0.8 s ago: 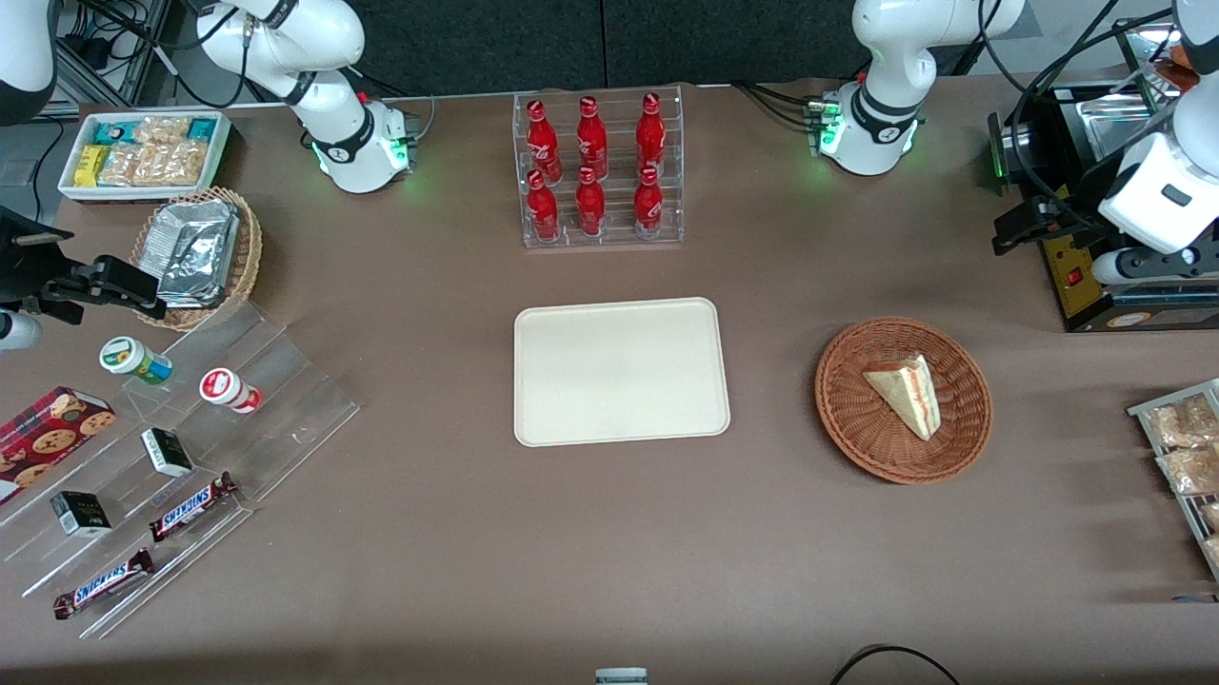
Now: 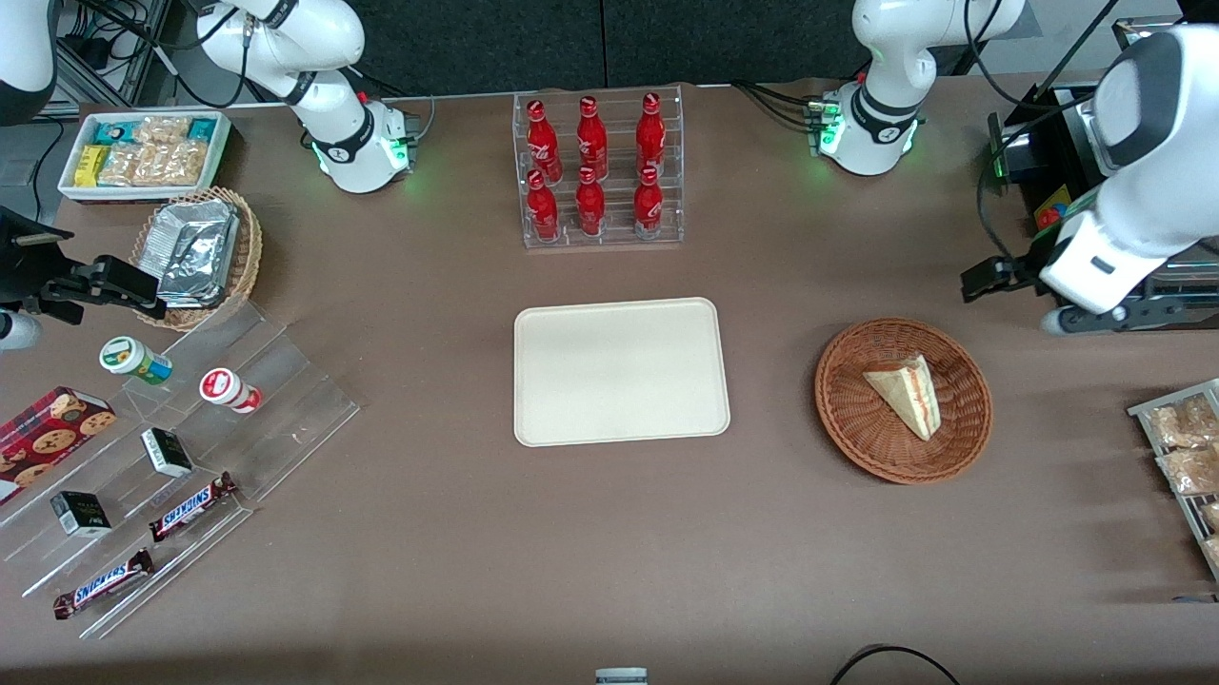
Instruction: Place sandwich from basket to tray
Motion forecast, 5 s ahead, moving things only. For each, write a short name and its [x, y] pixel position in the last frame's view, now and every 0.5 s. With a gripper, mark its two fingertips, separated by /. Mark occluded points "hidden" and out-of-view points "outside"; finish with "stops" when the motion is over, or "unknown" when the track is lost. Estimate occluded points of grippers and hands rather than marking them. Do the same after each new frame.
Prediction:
triangular sandwich: [909, 392] [909, 392] [909, 392] [909, 392] [909, 392] [906, 392] [881, 390] [857, 388] [811, 384] [729, 377] [664, 376]
gripper: [967, 296]/[1033, 289] [941, 338]/[997, 325] [927, 374]/[971, 348] [907, 383]/[948, 356] [898, 388]/[939, 361] [900, 383]/[919, 368] [909, 372]/[916, 367] [896, 375]/[904, 370] [810, 358]/[818, 355] [721, 343]/[729, 341] [654, 345]/[662, 344]

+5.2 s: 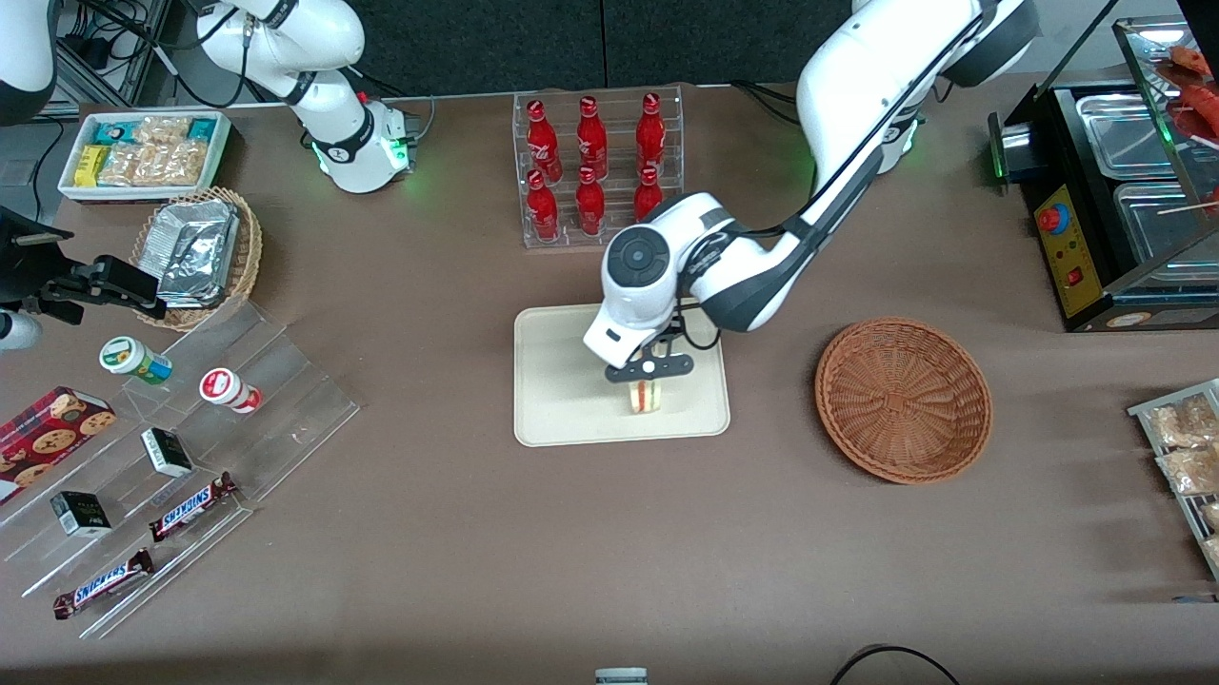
gripper: [640, 348]/[648, 347] [632, 360]/[640, 359] [632, 360]/[640, 359] [631, 360]/[639, 359] [631, 360]/[639, 360] [631, 360]/[638, 359] [627, 360]/[644, 359] [608, 364]/[658, 358] [628, 370]/[681, 359] [696, 408]/[750, 390] [782, 409]/[839, 395]

